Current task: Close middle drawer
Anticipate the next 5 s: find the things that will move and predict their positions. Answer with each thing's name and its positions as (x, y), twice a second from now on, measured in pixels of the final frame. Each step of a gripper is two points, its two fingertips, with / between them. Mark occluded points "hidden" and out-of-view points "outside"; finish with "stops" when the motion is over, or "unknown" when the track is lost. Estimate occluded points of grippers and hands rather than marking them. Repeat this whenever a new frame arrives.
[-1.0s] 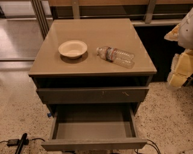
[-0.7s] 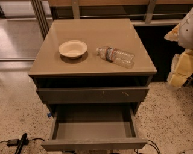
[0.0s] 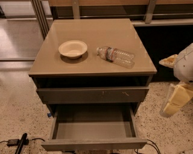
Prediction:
robot gripper: (160, 63)/(162, 115) (150, 88)/(150, 126) (144, 106)/(143, 122) (139, 116)/(140, 120) (137, 122)/(138, 125) (135, 128)/(136, 131) (132, 131)/(132, 134) (129, 132)/(129, 135) (128, 133)/(128, 136) (124, 139)/(124, 142) (120, 145)/(120, 148)

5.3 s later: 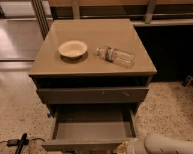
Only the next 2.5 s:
grey drawer: (94, 126) (94, 126) (94, 126) (94, 125) (94, 117) (94, 110)
robot gripper: (117, 149)/(117, 152) (116, 149)/(116, 152) (117, 148)/(117, 153) (118, 143)/(117, 153) (119, 133)/(115, 153) (112, 123)/(109, 137)

